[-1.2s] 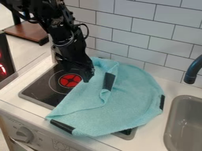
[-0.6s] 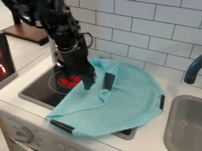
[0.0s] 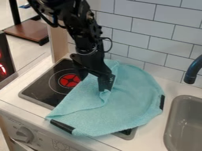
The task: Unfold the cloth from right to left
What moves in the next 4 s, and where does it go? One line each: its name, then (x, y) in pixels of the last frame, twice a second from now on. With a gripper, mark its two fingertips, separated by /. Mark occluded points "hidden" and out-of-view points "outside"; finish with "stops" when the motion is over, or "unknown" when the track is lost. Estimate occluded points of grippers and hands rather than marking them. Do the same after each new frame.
light blue cloth: (111, 99) (111, 99) (111, 99) (111, 98) (110, 97) (103, 94) (93, 93) (87, 93) (85, 93)
black robot gripper: (82, 80)/(102, 92) (92, 85)/(111, 96) (98, 89)/(107, 95) (100, 87)/(105, 90) (87, 77)/(91, 80) (58, 72)/(62, 75) (33, 72)/(37, 75) (22, 74)/(29, 77) (13, 75)/(29, 81)

